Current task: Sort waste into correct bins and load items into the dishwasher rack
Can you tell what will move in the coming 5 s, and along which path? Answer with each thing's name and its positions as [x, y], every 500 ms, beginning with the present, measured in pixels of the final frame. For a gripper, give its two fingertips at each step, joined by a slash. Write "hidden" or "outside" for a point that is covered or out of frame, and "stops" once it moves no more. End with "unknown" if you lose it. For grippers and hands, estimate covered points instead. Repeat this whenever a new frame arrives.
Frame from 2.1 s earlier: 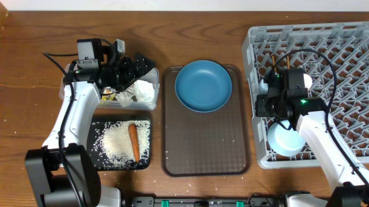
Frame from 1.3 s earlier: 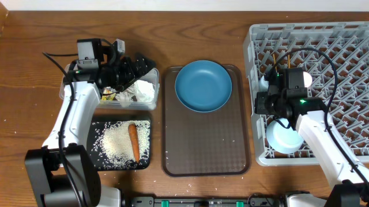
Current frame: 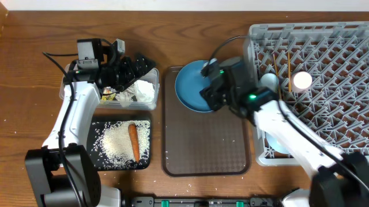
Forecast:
blue plate: [203, 86] [203, 86] [203, 86] [203, 86] [203, 86] [203, 86] [203, 86] [205, 86] [210, 80] [218, 66] [317, 41]
robot's right gripper: [199, 95]/[208, 88] [182, 108]/[191, 99] [184, 109]/[192, 100] [185, 109]/[192, 101] [185, 109]/[192, 101] [185, 110]/[192, 101] [186, 111]/[191, 105] [188, 108]/[189, 107] [187, 102]/[187, 102] [205, 79]/[205, 79] [314, 45]/[314, 45]

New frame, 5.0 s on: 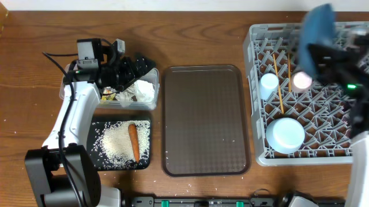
blue plate: [317, 41] [327, 44] [336, 48] [335, 48] [326, 44] [323, 41] [333, 45] [341, 65] [349, 84] [352, 95] [351, 98]
robot's right gripper: [314, 45]/[314, 45] [336, 45]/[336, 45] [342, 51]/[342, 51] [349, 48]/[349, 48] [327, 36]/[327, 36] [329, 35]/[329, 35] [342, 43]/[342, 43] outside outside outside outside

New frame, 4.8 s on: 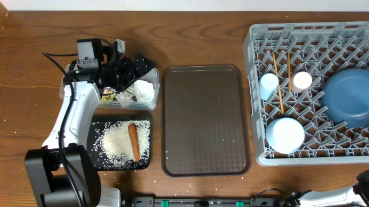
robot's right gripper: outside [359, 57]/[355, 60] [348, 75]/[348, 81] [364, 74]/[365, 79] [318, 47]/[326, 51] [240, 52]/[269, 44] [232, 56]/[261, 46] [233, 56]/[262, 46] [233, 56]/[262, 46] [241, 46]/[274, 36] [261, 46]/[304, 34]

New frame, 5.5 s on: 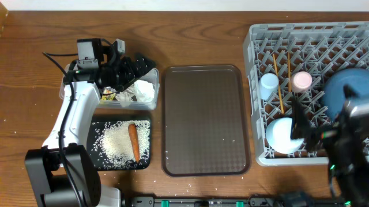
robot's left gripper: [138, 75]/[154, 63] [138, 75]/[154, 63] [138, 75]/[154, 63] [138, 75]/[154, 63] [138, 75]/[154, 63] [138, 75]/[155, 63] [149, 76]/[167, 66] [151, 72]/[173, 68] [136, 98]/[159, 105] [129, 112]/[154, 117] [106, 118]/[134, 116]
robot's right gripper: [292, 98]/[340, 88] [279, 112]/[315, 111] [274, 116]/[305, 118] [278, 116]/[309, 119] stops

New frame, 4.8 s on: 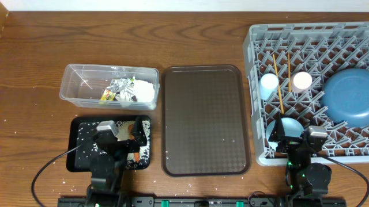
robot's left gripper: [112, 120]/[138, 117] [104, 117]/[134, 117] [97, 118]/[128, 116] [97, 118]/[128, 116] [97, 118]/[128, 116] [97, 118]/[128, 116] [97, 118]/[128, 116] [98, 118]/[129, 116] [95, 118]/[126, 116] stops

